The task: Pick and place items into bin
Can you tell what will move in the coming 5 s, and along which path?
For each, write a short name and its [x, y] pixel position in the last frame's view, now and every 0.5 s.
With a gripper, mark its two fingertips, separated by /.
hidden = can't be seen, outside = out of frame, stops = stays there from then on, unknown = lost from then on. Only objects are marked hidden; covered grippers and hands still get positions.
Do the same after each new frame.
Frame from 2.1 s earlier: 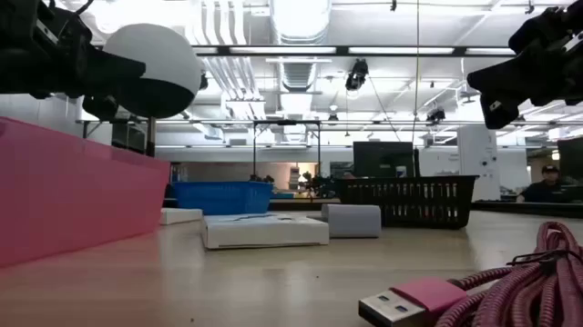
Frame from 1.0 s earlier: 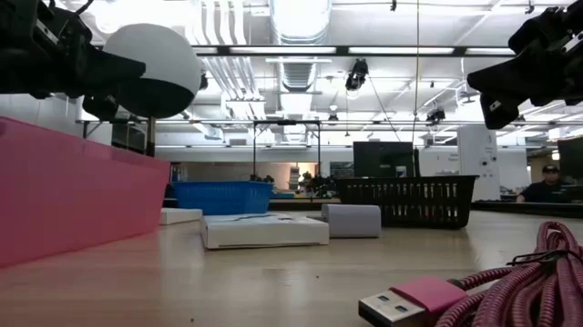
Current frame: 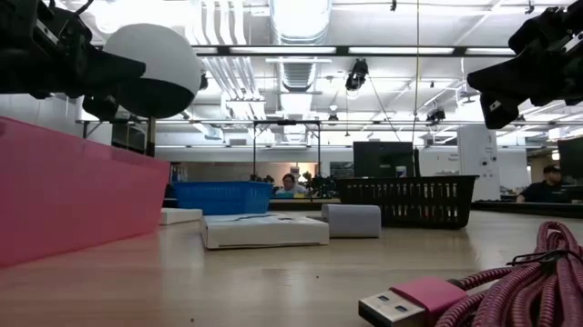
robot's left gripper: [144, 71]/[144, 71] [144, 71]/[144, 71] [144, 71]/[144, 71] [143, 39]/[143, 39] outside [136, 5]/outside outside outside stops
robot's right gripper: [467, 81]/[467, 81] [467, 80]/[467, 80] [463, 74]/[463, 74] [448, 76]/[448, 76] [452, 55]/[451, 57] [455, 16]/[450, 39] [433, 13]/[435, 33] [430, 36]/[432, 53] [416, 74]/[419, 87] [417, 120]/[413, 125] [422, 166]/[412, 166]

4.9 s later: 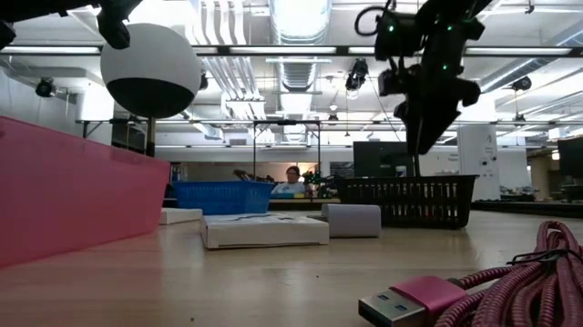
red charger block: hidden hidden hidden hidden hidden hidden [393, 134] [382, 119] [381, 138] [394, 172] [419, 183]
robot's right gripper: [420, 158]/[410, 159] [428, 188]/[415, 187] [433, 209]/[418, 207] [428, 210]/[417, 209] [426, 208]/[420, 207] [411, 171]/[410, 172] [386, 122]/[393, 129] [374, 110]/[384, 120] [377, 137]/[385, 145] [391, 178]/[398, 185] [426, 187]/[431, 192]

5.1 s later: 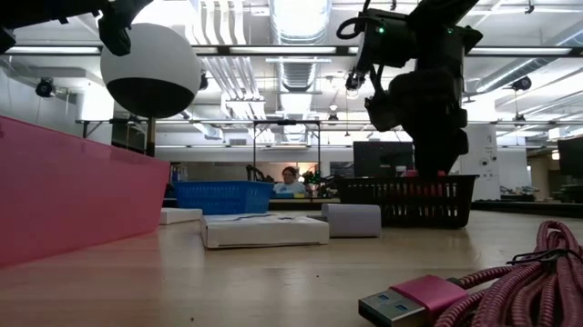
red charger block: [424, 183] [429, 194] [435, 205] stops
robot's right gripper: [427, 187]/[431, 192] [447, 189]/[449, 194] [447, 188]/[449, 194] [418, 163]/[420, 173] [352, 112]/[353, 124] [388, 144]/[379, 142] [408, 161]/[399, 161] [433, 194]/[419, 192] [434, 203]/[417, 200] [428, 211]/[407, 206] [436, 220]/[417, 216]

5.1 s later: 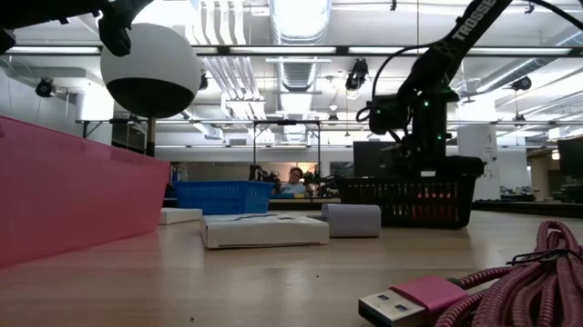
black bundled cable: hidden hidden hidden hidden hidden [395, 174] [357, 128] [317, 58] [282, 15] [267, 2] [265, 1]
robot's right gripper: [437, 220]/[419, 216] [441, 223]/[424, 221] [439, 223]/[431, 222] [438, 222]/[438, 222] [413, 204]/[413, 204] [373, 173]/[373, 173] [331, 120]/[331, 120] [299, 32]/[299, 32] outside outside outside

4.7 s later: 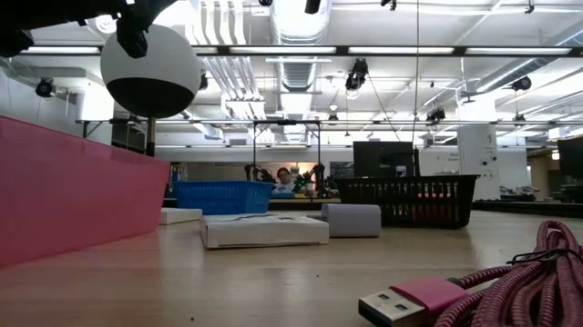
black bundled cable: [265, 1] [266, 1] [266, 1] [267, 1] [267, 1] [267, 2] [267, 3] [267, 3] [265, 2] [260, 1] [250, 1]
robot's left gripper: outside outside outside outside outside [272, 3]/outside outside outside outside outside outside

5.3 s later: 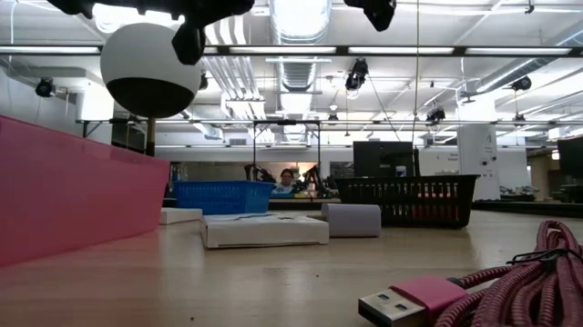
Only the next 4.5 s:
black bundled cable: [244, 2] [246, 21] [217, 75] hidden hidden hidden hidden hidden hidden hidden
robot's left gripper: outside [238, 22]/[238, 21] [170, 72]/[170, 72] [57, 83]/[57, 82] [19, 128]/[19, 127] [9, 155]/[9, 155] outside [4, 169]/outside [134, 68]/[135, 38] outside
robot's right gripper: outside/[344, 3] [364, 27]/[360, 42] [370, 64]/[368, 75] [376, 80]/[376, 91] [379, 86]/[378, 98] stops

